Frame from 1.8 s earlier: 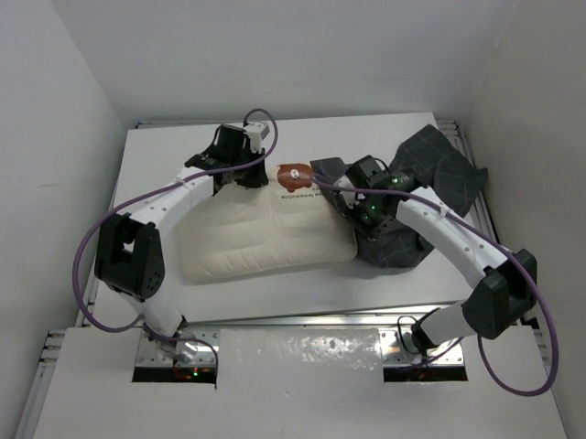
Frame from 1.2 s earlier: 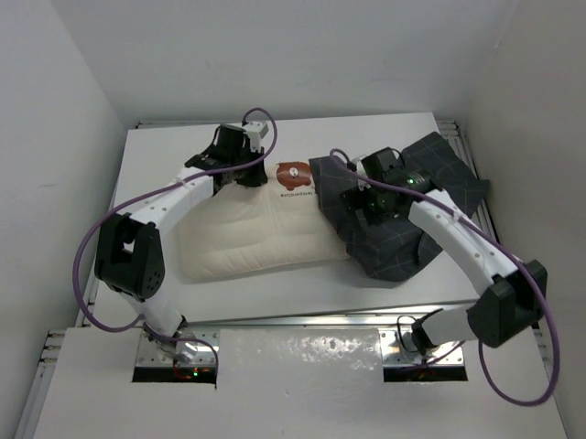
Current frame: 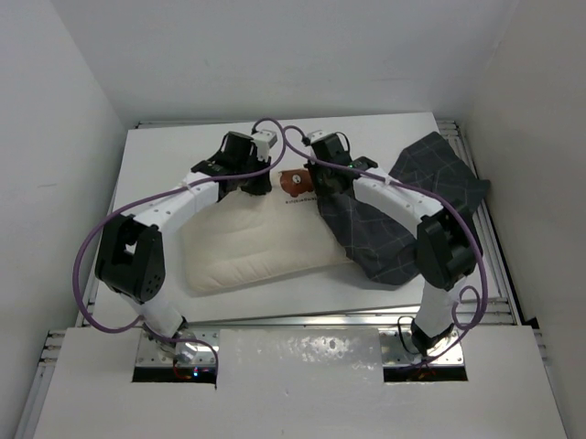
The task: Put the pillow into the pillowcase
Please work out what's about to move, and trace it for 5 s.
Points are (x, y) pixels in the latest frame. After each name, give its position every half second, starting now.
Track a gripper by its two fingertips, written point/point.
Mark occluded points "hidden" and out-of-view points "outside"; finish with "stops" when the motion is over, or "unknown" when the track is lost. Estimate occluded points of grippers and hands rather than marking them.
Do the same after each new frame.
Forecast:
cream pillow: (268, 230) (270, 233) (263, 229) (251, 225) (248, 228) (252, 232) (264, 232) (278, 231) (279, 234) (281, 233) (280, 160)
dark grey checked pillowcase: (403, 208) (396, 213) (391, 210) (385, 200) (383, 200) (385, 201) (392, 206) (401, 213) (403, 216) (404, 216) (401, 167)
robot's left gripper: (271, 188)/(273, 188) (276, 191)/(278, 192) (254, 177)/(256, 177) (249, 181)/(251, 180) (245, 184)/(247, 183) (246, 190)/(248, 190) (274, 188)/(276, 189) (281, 193)/(282, 194) (284, 195)/(285, 197) (287, 195)/(288, 197) (291, 136)/(293, 138)
robot's right gripper: (317, 190)/(318, 189) (291, 193)/(291, 193) (297, 234)/(316, 221) (332, 246)/(360, 236) (338, 247)/(338, 247) (337, 245)/(363, 240) (310, 177)/(331, 150) (334, 188)/(345, 158) (332, 196)/(337, 173) (334, 190)/(335, 189) (338, 120)/(339, 119)

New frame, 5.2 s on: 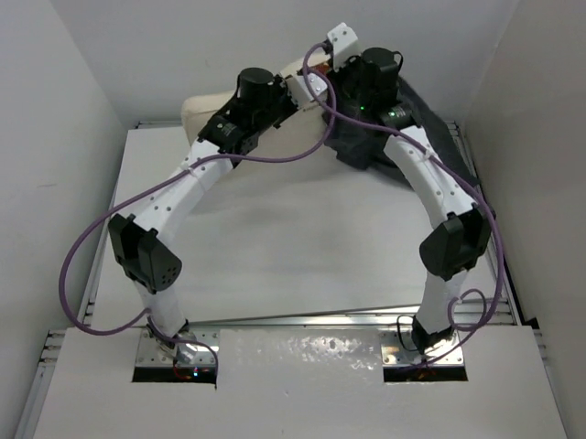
cream pillow: (277, 114) (254, 206) (252, 235) (252, 252) (253, 252) (256, 254) (267, 260) (278, 267) (288, 267) (292, 262) (296, 258)
dark grey checked pillowcase: (399, 134) (375, 163) (367, 171) (363, 175) (363, 176) (363, 177) (365, 177) (367, 177) (370, 177) (375, 178) (380, 180)
robot's left gripper: (289, 95)/(291, 98) (266, 223)/(266, 226) (276, 258)/(271, 287) (285, 200)/(296, 222) (243, 196)/(266, 211) (246, 213)/(261, 224) (268, 232)/(268, 233) (279, 230)/(279, 231) (290, 229)/(290, 230) (294, 216)/(294, 217) (300, 213)/(301, 214)
robot's right gripper: (335, 71)/(336, 70) (317, 222)/(318, 221) (320, 262)/(345, 242) (338, 192)/(355, 187) (311, 166)/(339, 158) (316, 178)/(317, 177) (325, 134)/(326, 133) (313, 151)/(313, 151) (301, 164)/(302, 164) (309, 194)/(335, 185) (324, 187)/(350, 176)

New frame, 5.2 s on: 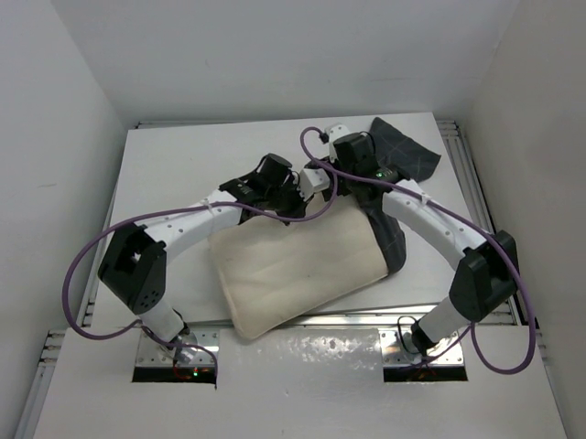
cream pillow: (298, 257) (296, 256) (290, 259) (290, 259) (289, 260) (264, 246) (262, 245) (262, 245) (262, 247) (263, 252) (249, 242)
dark grey checked pillowcase: (381, 180) (381, 179) (376, 180) (375, 180) (375, 182) (364, 196) (359, 197) (358, 197) (357, 197) (349, 181) (339, 176)
robot's left gripper: (302, 212)/(303, 213) (297, 213)/(298, 215) (289, 218)/(289, 219) (288, 219)/(289, 220) (285, 216)/(286, 216) (275, 196)/(277, 197) (260, 196)/(279, 206) (256, 183)/(268, 203) (264, 209)/(268, 221) (260, 221)/(261, 222) (240, 193)/(242, 192)
robot's right gripper: (327, 186)/(354, 174) (319, 189)/(345, 183) (325, 171)/(343, 169) (332, 194)/(348, 185) (338, 207)/(339, 207) (315, 221)/(315, 221) (311, 200)/(343, 199) (348, 263)/(379, 264) (340, 272)/(360, 274) (345, 241)/(346, 241) (319, 247)/(323, 247)

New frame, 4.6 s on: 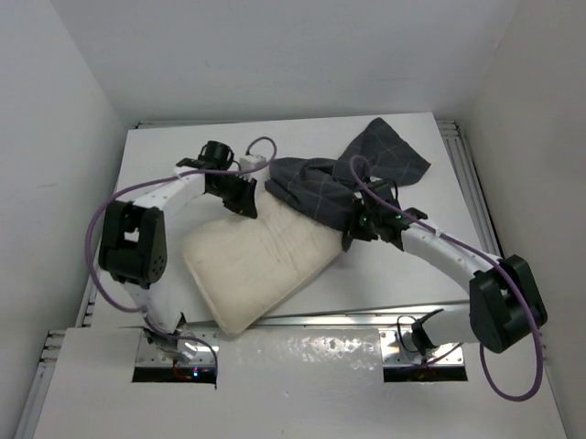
cream pillow: (264, 252) (246, 240) (255, 241) (277, 246) (275, 248) (274, 248) (273, 249) (274, 252) (274, 255) (281, 250) (298, 231)
dark grey checked pillowcase: (348, 177) (337, 176) (330, 168) (322, 154) (323, 152) (326, 151) (326, 153) (323, 159) (321, 159) (312, 156) (284, 144)
robot's left gripper: (257, 215)/(258, 216) (239, 195)/(240, 194) (239, 201)/(241, 200) (251, 218)/(266, 234) (236, 180)/(252, 197) (244, 182)/(258, 194) (253, 181)/(254, 182) (250, 191)/(251, 192) (248, 197)/(249, 198) (249, 200)/(250, 201) (258, 190)/(258, 192)
robot's right gripper: (344, 233)/(345, 233) (309, 250)/(325, 251) (295, 245)/(305, 248) (322, 208)/(323, 208) (325, 212)/(326, 211) (325, 213)/(326, 212) (320, 212)/(335, 209) (331, 193)/(358, 200) (307, 232)/(330, 243) (309, 234)/(310, 235) (315, 193)/(316, 194)

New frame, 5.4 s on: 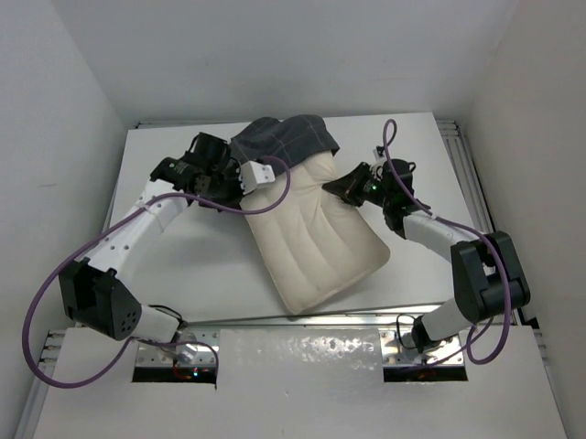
cream pillow: (311, 226) (311, 241) (300, 253) (297, 256) (295, 256) (292, 255) (295, 251) (299, 246) stops
dark grey checked pillowcase: (273, 149) (258, 171) (251, 180) (249, 183) (250, 182) (252, 179) (258, 176) (263, 173) stops
robot's left gripper: (242, 201)/(242, 202) (245, 233)/(245, 235) (247, 193)/(256, 218) (277, 179)/(287, 195) (284, 182)/(285, 183) (304, 193)/(305, 194) (294, 212)/(294, 214) (255, 181)/(272, 204) (230, 225)/(238, 236) (238, 218)/(241, 221) (237, 220)/(238, 222)
robot's right gripper: (324, 185)/(325, 186) (317, 197)/(318, 198) (302, 210)/(303, 210) (301, 212)/(301, 212) (301, 212)/(302, 213) (293, 207)/(293, 207) (301, 190)/(302, 190) (317, 197)/(322, 201) (321, 177)/(346, 179) (268, 280)/(286, 252) (254, 275)/(276, 249)

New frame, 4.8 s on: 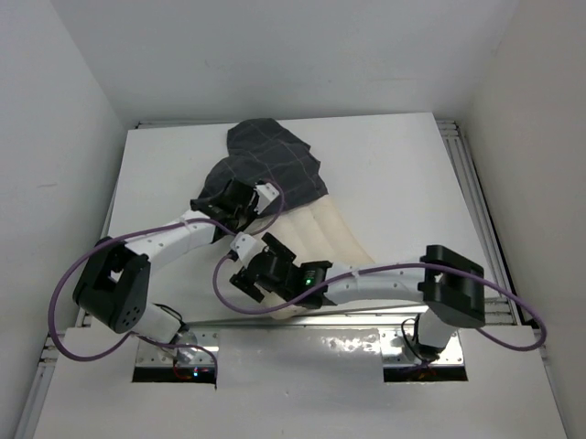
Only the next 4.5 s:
cream pillow: (300, 244) (300, 240) (308, 218) (313, 205) (318, 217) (317, 223) (316, 229) (317, 227) (320, 224) (217, 222)
dark grey checked pillowcase: (264, 171) (264, 170) (260, 160) (252, 160) (256, 167) (257, 167) (258, 167) (260, 167) (266, 166) (173, 131)
robot's left gripper: (238, 221)/(239, 223) (236, 221)/(237, 222) (236, 182)/(237, 183) (229, 163)/(230, 165) (243, 209)/(247, 227) (222, 201)/(240, 229) (166, 187)/(198, 196) (160, 195)/(191, 201) (167, 209)/(193, 214) (94, 150)/(105, 151)
robot's right gripper: (250, 278)/(271, 251) (269, 261)/(274, 256) (285, 221)/(286, 220) (295, 199)/(297, 198) (302, 221)/(303, 220) (282, 234)/(306, 211) (237, 235)/(252, 203) (252, 237)/(263, 210) (266, 215)/(267, 213) (219, 164)/(220, 164)

